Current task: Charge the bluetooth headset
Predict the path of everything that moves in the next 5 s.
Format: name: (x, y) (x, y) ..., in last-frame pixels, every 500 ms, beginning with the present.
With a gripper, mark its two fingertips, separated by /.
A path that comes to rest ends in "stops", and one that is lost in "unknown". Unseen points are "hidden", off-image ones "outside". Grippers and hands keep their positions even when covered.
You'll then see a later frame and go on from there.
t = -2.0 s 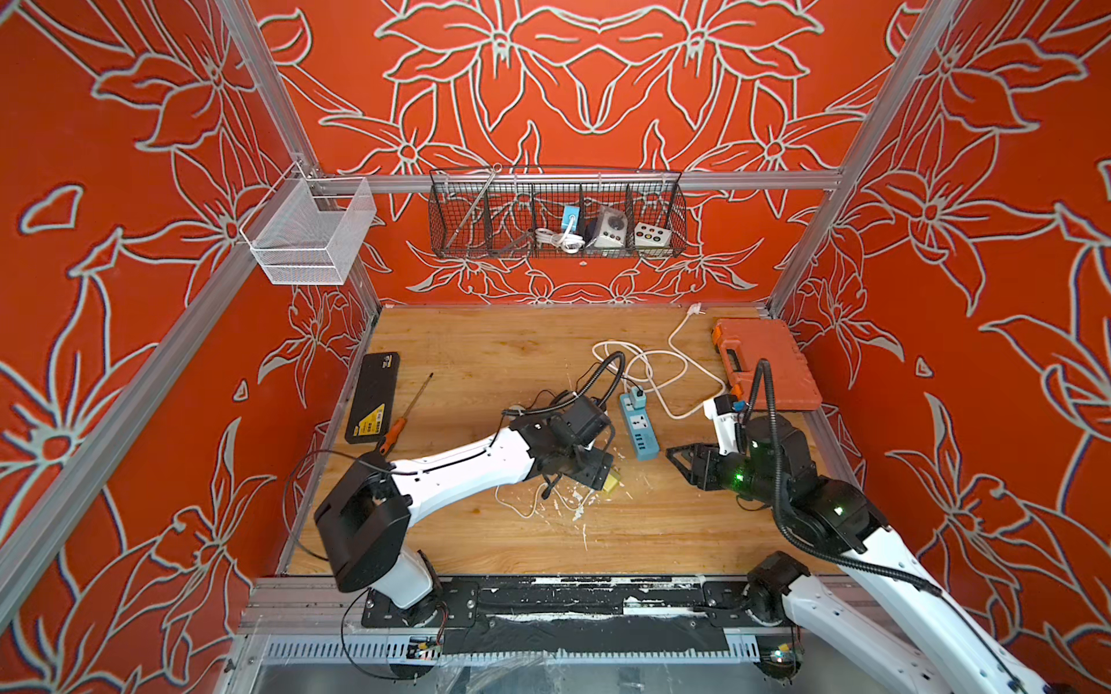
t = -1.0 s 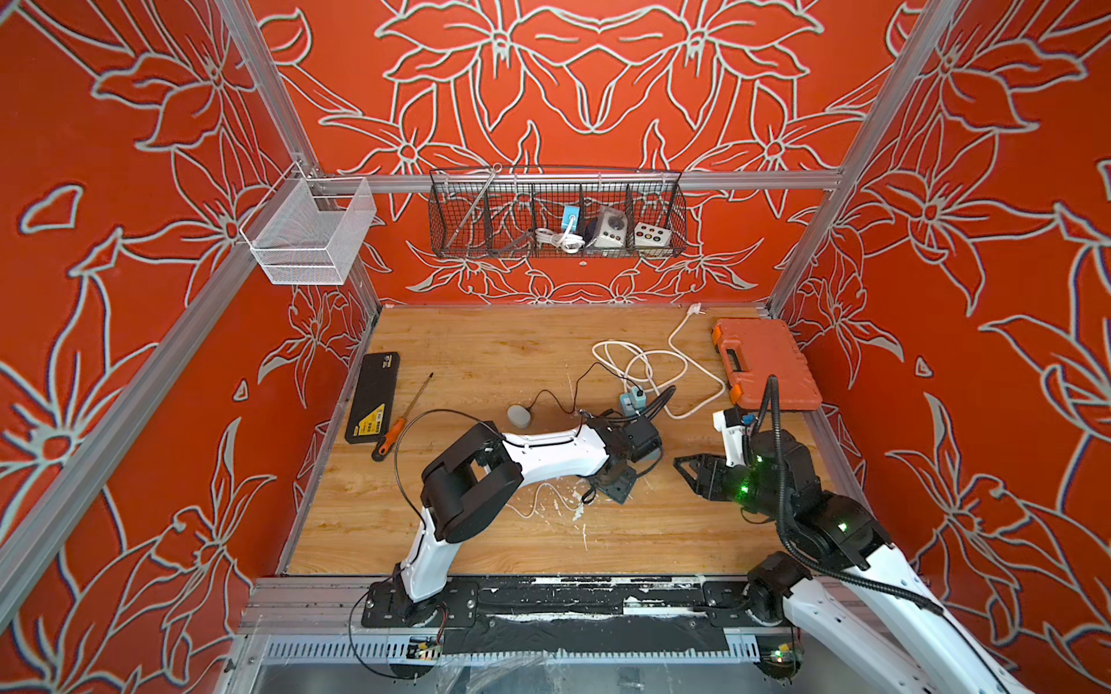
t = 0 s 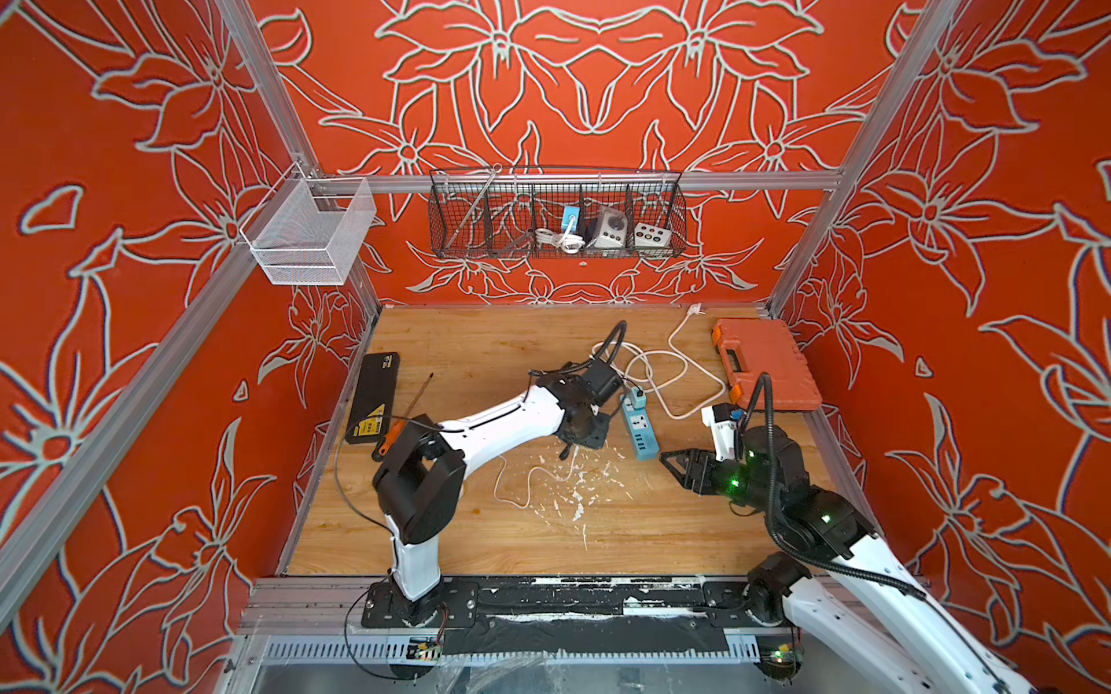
yellow charger plug: hidden hidden hidden hidden hidden hidden (583, 393) (587, 391) (590, 385) (594, 377) (610, 373)
thin white charging cable: (533, 481) (540, 465) (552, 456) (560, 458) (563, 457) (566, 455) (567, 455) (575, 455) (587, 454) (595, 443) (601, 434)
left gripper: (585, 444)/(595, 437) (571, 415)/(581, 406) (576, 408)/(585, 397) (578, 407)/(587, 397) (579, 404)/(588, 393) (578, 401)/(586, 390) (576, 402)/(584, 388) (574, 418)/(577, 396) (572, 469)/(579, 448) (592, 463)/(599, 445) (585, 453)/(590, 439)
right gripper: (660, 456)/(670, 470) (632, 435)/(647, 458) (601, 422)/(613, 446) (581, 409)/(587, 431) (581, 398)/(579, 417) (581, 395)/(576, 411) (583, 394)/(575, 406) (590, 394)/(579, 399) (594, 387)/(585, 392) (598, 380)/(589, 386) (613, 375)/(605, 381)

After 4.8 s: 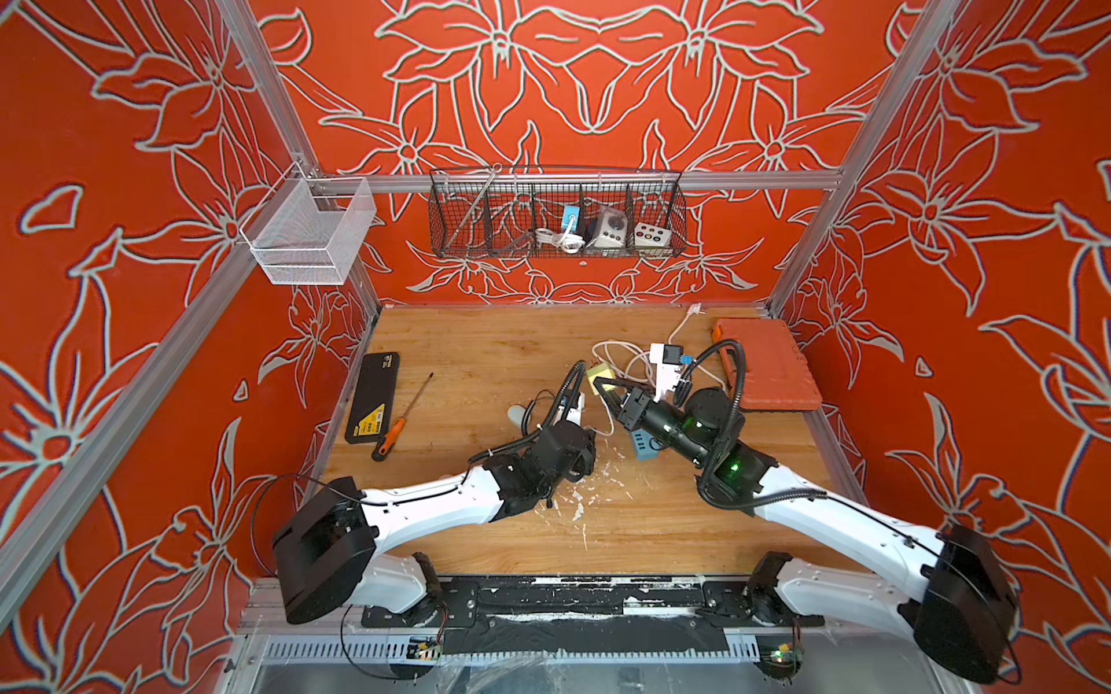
yellow charger plug: (601, 375) (625, 371) hidden hidden hidden (613, 420) (607, 413) (601, 404) (594, 396) stops
thin white charging cable: (601, 437) (601, 429) (607, 429) (615, 440) (622, 455) (629, 471) (625, 469) (619, 463) (613, 456) stops
left gripper: (590, 453)/(595, 437) (578, 454)/(583, 443) (584, 458)/(589, 449) (583, 455)/(590, 444) (574, 447)/(583, 432) (564, 439)/(576, 420) (569, 427)/(577, 411) (577, 415)/(580, 401) (585, 403)/(583, 392) stops
right gripper: (604, 378)/(595, 383) (627, 371)/(619, 378) (638, 379)/(629, 385) (636, 390)/(627, 397) (628, 401)/(619, 409) (620, 412)/(611, 421) (612, 408)/(604, 417) (603, 400)/(598, 410) (595, 392)/(592, 403) stops

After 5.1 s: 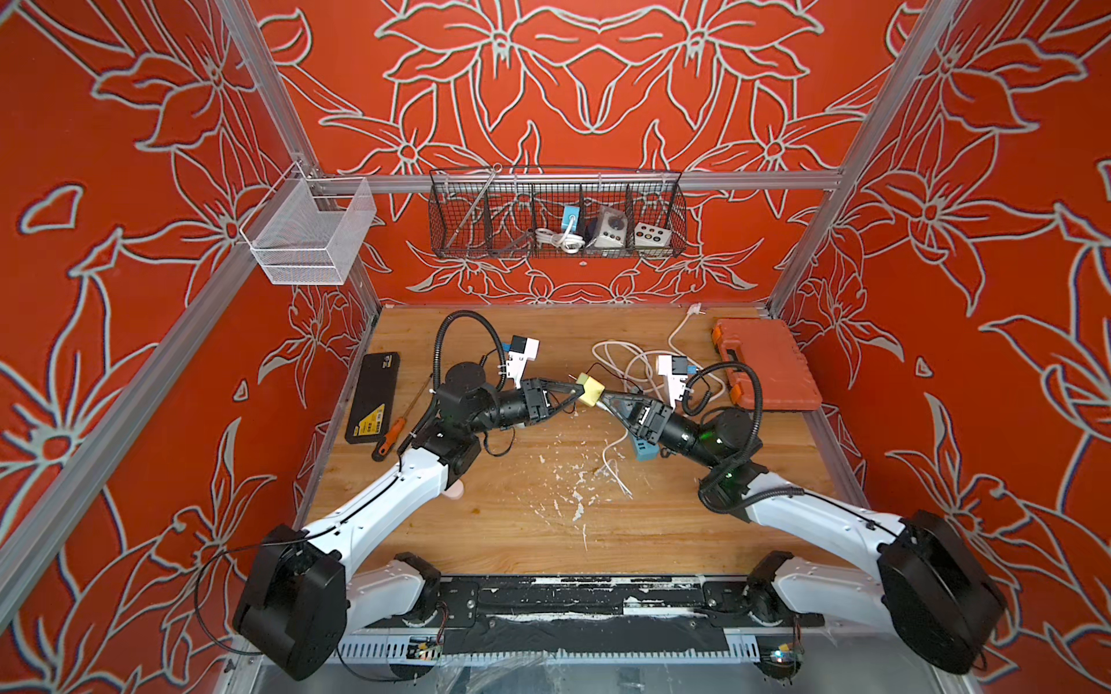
yellow charger plug: (590, 390) (586, 385) (585, 383) (589, 378) (597, 374) (605, 370) (619, 377) (626, 381) (635, 378) hidden hidden
thin white charging cable: (613, 451) (585, 447) (581, 445) (587, 440) (594, 437) (602, 434) (616, 443) (623, 446) (625, 437) stops
left gripper: (581, 396)/(581, 385) (579, 393)/(579, 382) (577, 396)/(576, 384) (580, 444)/(583, 433) (580, 461)/(585, 449) (579, 460)/(584, 447) (597, 475)/(605, 462) (625, 481)/(633, 469) (623, 472)/(628, 462) (607, 471)/(612, 462) (600, 472)/(606, 465)
right gripper: (602, 392)/(597, 401) (594, 385)/(588, 393) (592, 383)/(585, 390) (596, 378)/(589, 385) (604, 375)/(597, 381) (612, 372)/(605, 377) (626, 378)/(619, 383) (633, 381)/(626, 387) (641, 381)/(634, 386) (644, 386)/(636, 393) (647, 396)/(637, 402)

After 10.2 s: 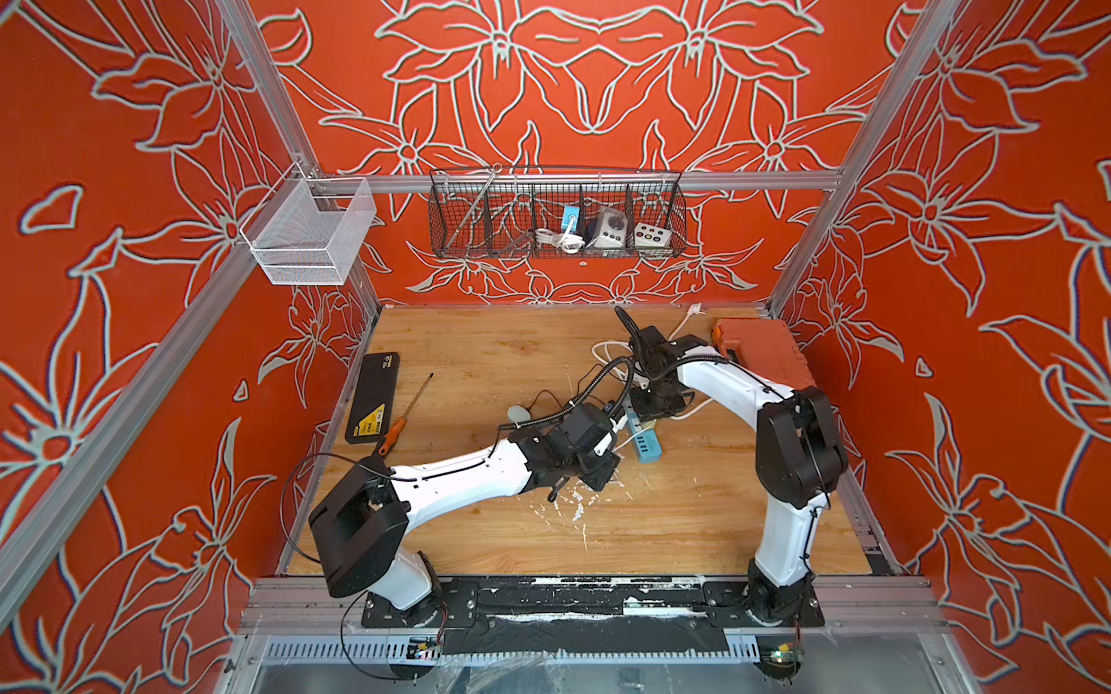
thin white charging cable: (634, 439) (634, 439) (634, 439) (634, 440) (634, 441) (634, 441) (634, 441) (622, 446) (611, 451) (606, 458) (603, 464)
left gripper: (608, 470)/(613, 463) (608, 470)/(613, 463) (608, 469)/(614, 462) (610, 468)/(615, 461) (611, 467)/(616, 460) (611, 467)/(616, 460) (613, 467)/(618, 460) (613, 458)/(619, 450) (613, 449)/(620, 441) stops
right gripper: (651, 413)/(639, 416) (653, 413)/(638, 416) (654, 411)/(639, 415) (654, 412)/(641, 416) (653, 415)/(642, 418) (653, 415)/(642, 418) (653, 409)/(642, 413) (644, 443)/(645, 454) (635, 477)/(647, 494) (618, 480)/(629, 494) (604, 482)/(614, 494)

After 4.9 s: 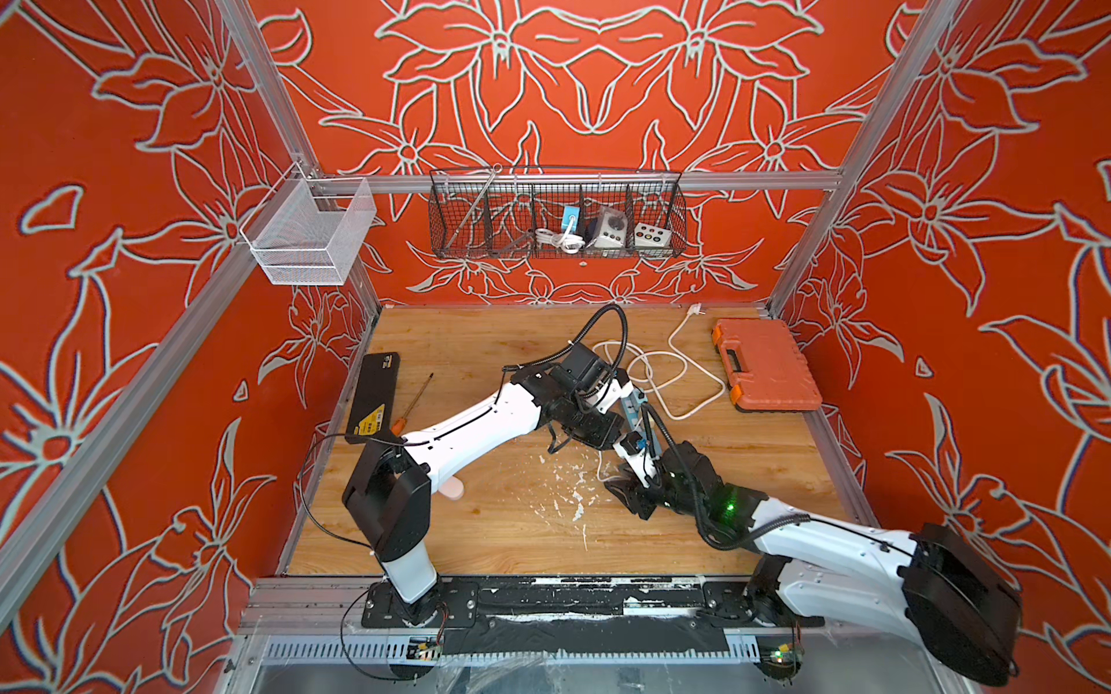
thin white charging cable: (602, 463) (605, 466) (607, 470) (615, 464) (620, 468) (632, 475) stops
left gripper: (614, 441)/(621, 432) (613, 441)/(620, 432) (611, 442)/(618, 432) (579, 440)/(584, 429) (559, 458)/(566, 447) (544, 465)/(551, 455) stops
right gripper: (604, 482)/(614, 494) (605, 482)/(614, 494) (606, 481)/(614, 493) (611, 472)/(621, 488) (610, 462)/(620, 477) (596, 453)/(610, 470) (595, 455)/(609, 470) (591, 455)/(605, 469) (587, 457)/(602, 473) stops

